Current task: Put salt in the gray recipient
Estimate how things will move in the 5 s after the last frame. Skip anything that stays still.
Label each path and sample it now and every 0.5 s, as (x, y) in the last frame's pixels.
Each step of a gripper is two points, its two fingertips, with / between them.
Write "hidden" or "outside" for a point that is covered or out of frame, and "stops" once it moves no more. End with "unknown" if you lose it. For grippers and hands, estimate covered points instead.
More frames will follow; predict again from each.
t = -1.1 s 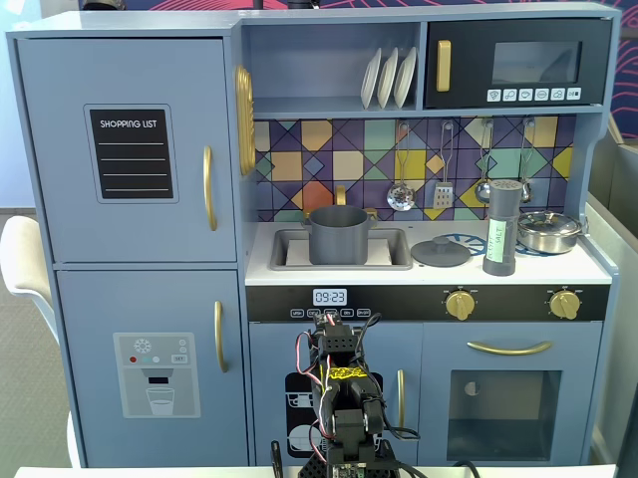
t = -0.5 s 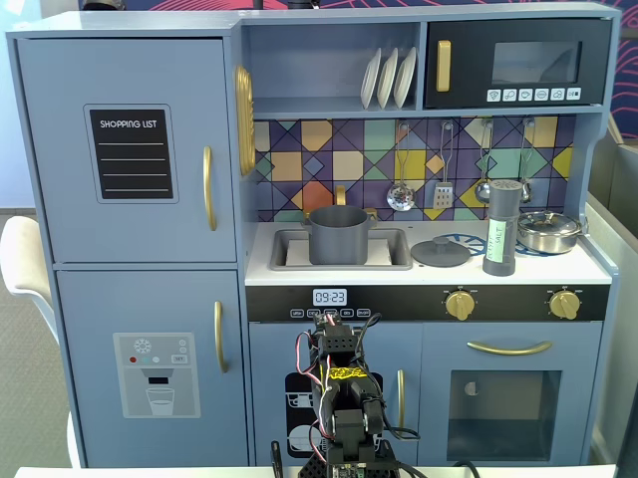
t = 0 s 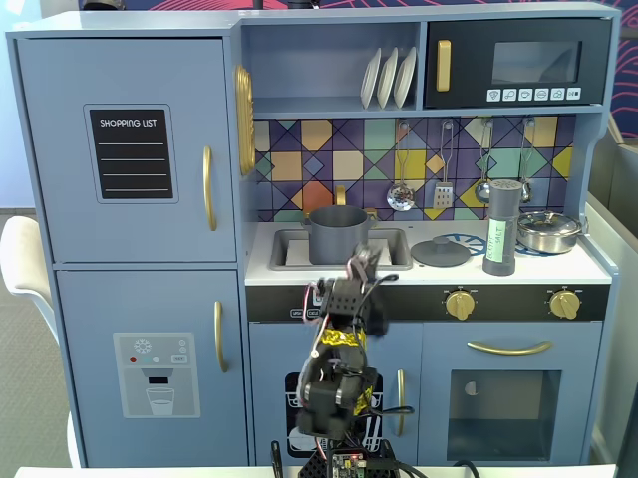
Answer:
gray salt shaker with green label: (502, 227) (502, 227) (502, 227) (502, 227) (502, 227) (502, 226) (500, 221) (438, 168) (336, 159) (325, 158) (314, 157)
black robot gripper: (367, 304)/(382, 309) (433, 257)/(455, 261) (457, 230)/(489, 234) (468, 225)/(506, 230) (479, 224)/(519, 230) (487, 222)/(529, 228) (484, 213)/(522, 217) (422, 163)/(456, 175) (333, 178)/(342, 145) (318, 174)/(336, 147) (302, 169)/(331, 149)

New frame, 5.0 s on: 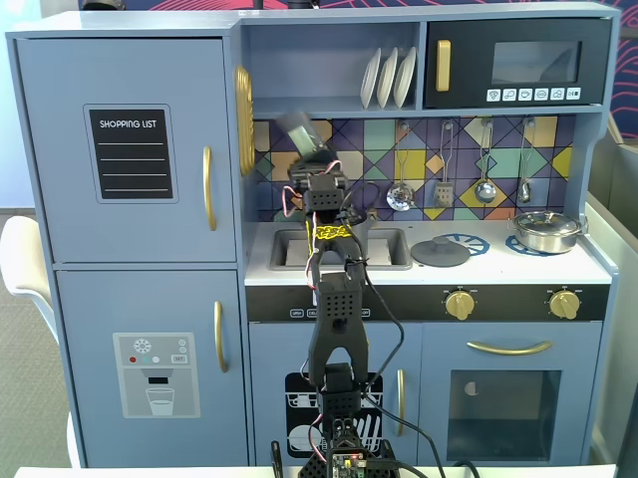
gray salt shaker with green label: (314, 157) (331, 187) (307, 148) (325, 176) (409, 166) (492, 156) (494, 182) (497, 203) (502, 215) (506, 227) (507, 227)
black robot gripper: (302, 169)/(331, 149) (316, 192)/(344, 173) (296, 159)/(324, 139) (312, 184)/(340, 164) (394, 168)/(426, 162) (477, 152)/(511, 160) (479, 178)/(515, 183) (482, 198)/(519, 201) (486, 209)/(524, 212) (490, 220)/(528, 224) (496, 233)/(536, 242)

